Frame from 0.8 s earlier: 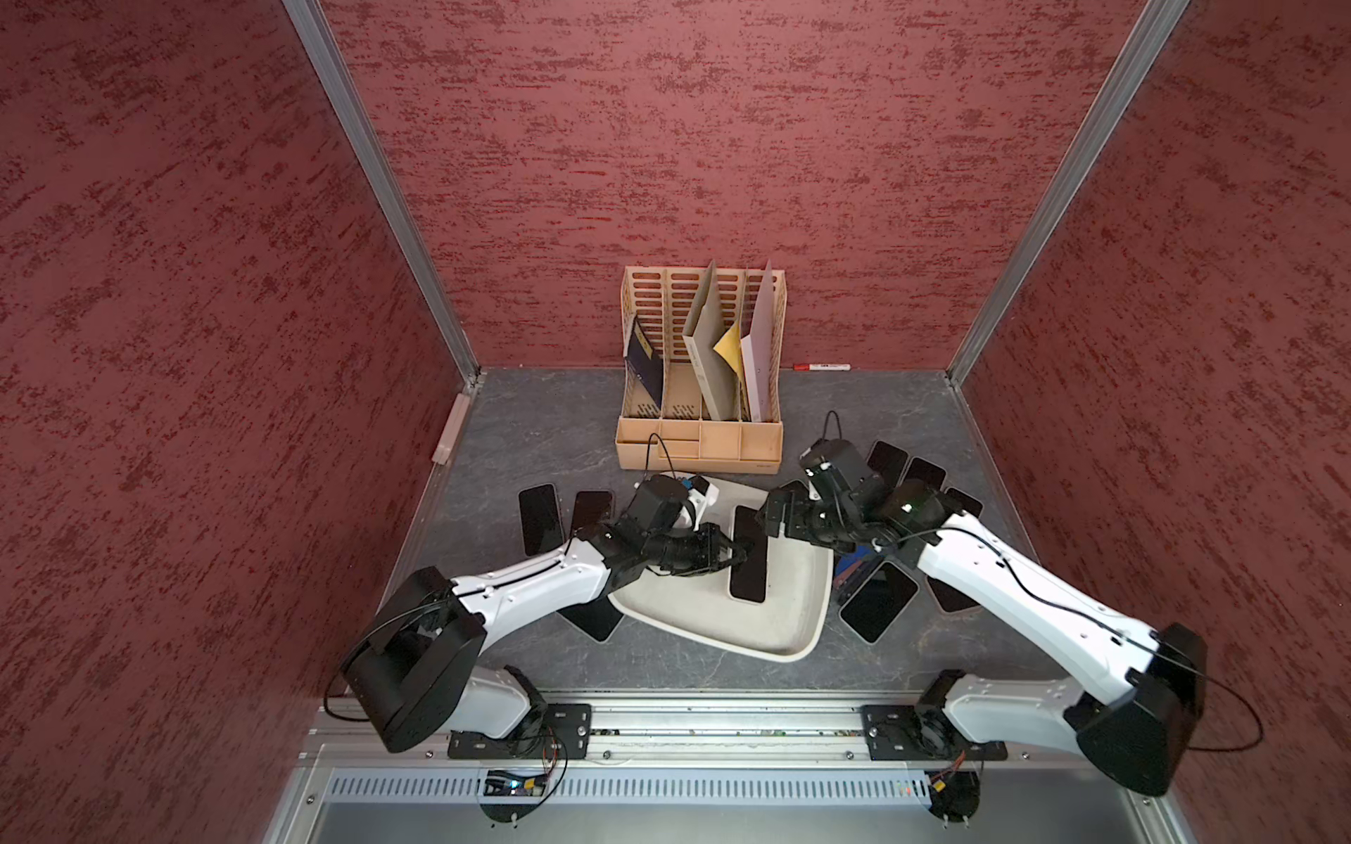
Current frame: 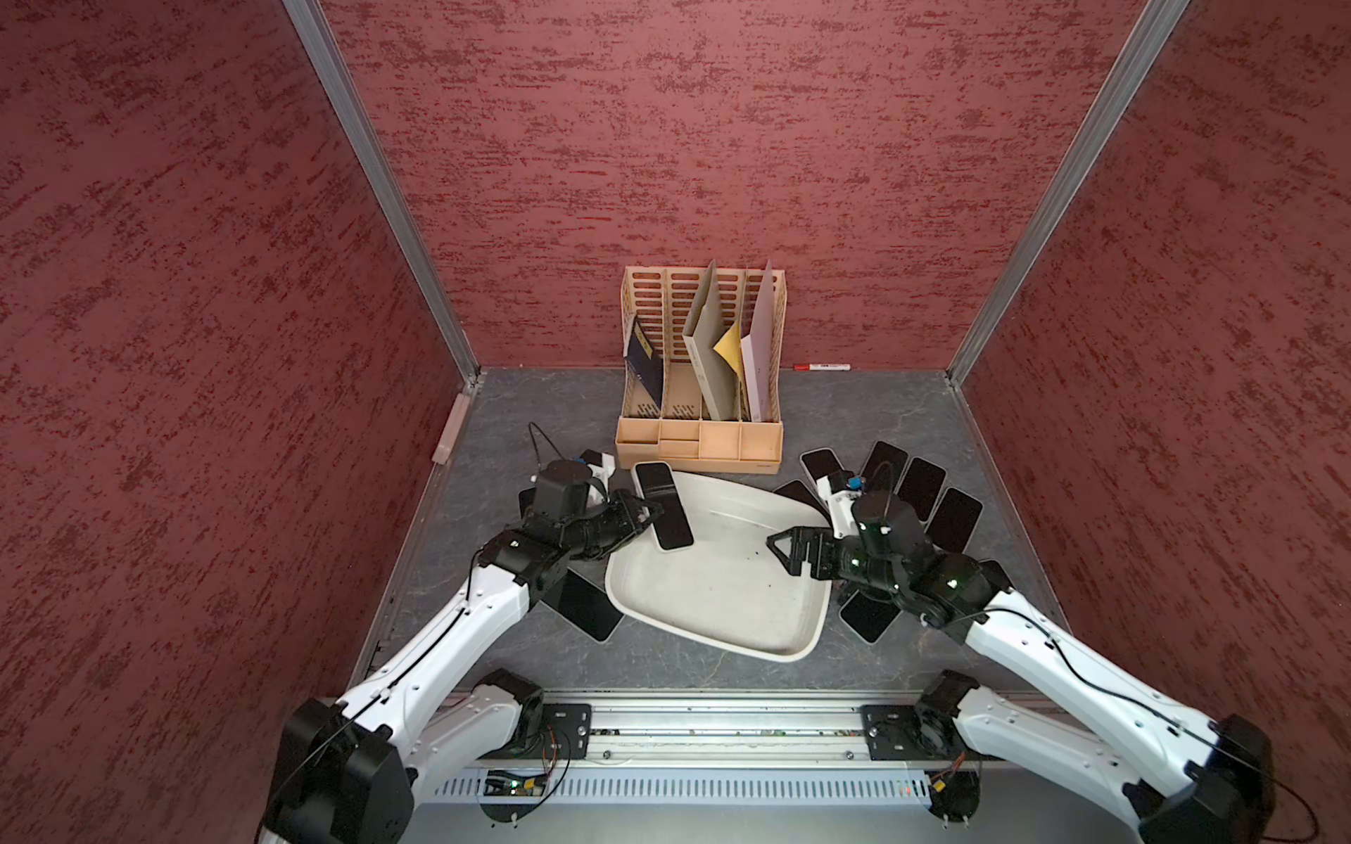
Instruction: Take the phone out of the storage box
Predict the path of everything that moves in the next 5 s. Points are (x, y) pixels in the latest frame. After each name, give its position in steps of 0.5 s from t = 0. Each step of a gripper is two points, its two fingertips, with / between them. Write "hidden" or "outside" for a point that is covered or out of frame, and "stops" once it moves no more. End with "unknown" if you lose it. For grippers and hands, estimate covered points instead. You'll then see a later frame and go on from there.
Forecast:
black smartphone: (663, 504) (618, 474) (576, 435) (582, 437) stops
robot's left gripper: (656, 512)/(660, 509) (603, 485)/(606, 481) (574, 439)/(577, 435) (582, 435)/(585, 431) (577, 463)/(595, 440) (529, 458)/(567, 432) (497, 478)/(544, 461) (514, 473)/(558, 462) (536, 466)/(582, 464) stops
robot's right gripper: (768, 541)/(810, 542) (757, 547)/(797, 546) (767, 552)/(808, 547) (767, 533)/(812, 533) (760, 523)/(807, 520) (819, 470)/(867, 481) (857, 476)/(908, 482) stops

